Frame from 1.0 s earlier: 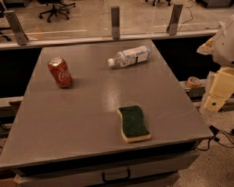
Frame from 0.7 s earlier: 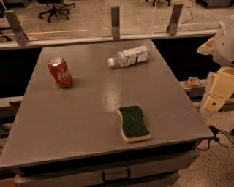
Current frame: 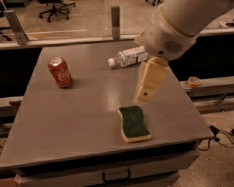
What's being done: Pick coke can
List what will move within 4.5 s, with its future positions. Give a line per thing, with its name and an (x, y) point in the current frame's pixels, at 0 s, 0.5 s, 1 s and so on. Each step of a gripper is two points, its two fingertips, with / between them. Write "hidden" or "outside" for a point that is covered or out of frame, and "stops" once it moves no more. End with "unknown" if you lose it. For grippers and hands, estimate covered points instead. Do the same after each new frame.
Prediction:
red coke can: (60, 72) (60, 72) (60, 72) (60, 72) (60, 72) (60, 72) (60, 72) (58, 73) (57, 67) (56, 57)
robot gripper: (140, 104)/(137, 97) (115, 101)/(112, 94) (90, 99)/(88, 90) (68, 96)/(67, 87) (51, 92)/(52, 83) (51, 88)/(55, 79) (52, 85)/(57, 74) (45, 76)/(51, 66) (42, 65)/(46, 58) (42, 54)/(46, 47)

